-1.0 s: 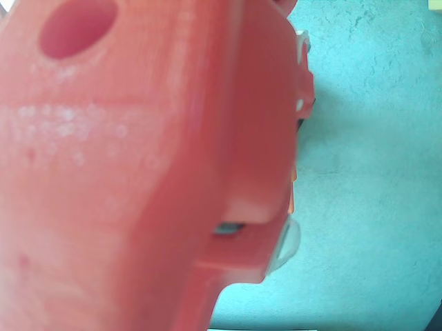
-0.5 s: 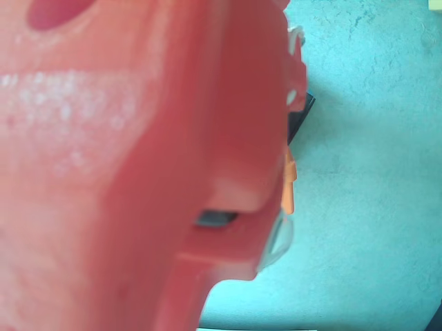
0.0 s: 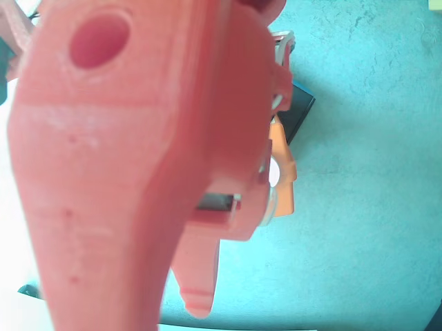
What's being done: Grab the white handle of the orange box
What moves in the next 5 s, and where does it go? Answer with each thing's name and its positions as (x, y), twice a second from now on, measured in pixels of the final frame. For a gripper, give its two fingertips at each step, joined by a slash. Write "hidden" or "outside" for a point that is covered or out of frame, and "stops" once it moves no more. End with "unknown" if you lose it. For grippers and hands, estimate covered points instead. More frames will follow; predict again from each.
orange first-aid box with white handle: (182, 171) (182, 171) (182, 171) (182, 171) (182, 171) (183, 172) (187, 176) (210, 195) (232, 214) (247, 258) (260, 307)
red robot gripper: (105, 330)/(198, 314) (83, 279)/(130, 232) (103, 228)/(128, 195) (140, 230)/(154, 197) (164, 245)/(171, 206) (184, 240)/(186, 207) (202, 244)/(199, 213) (213, 283)/(209, 247) (224, 323)/(218, 280) outside outside

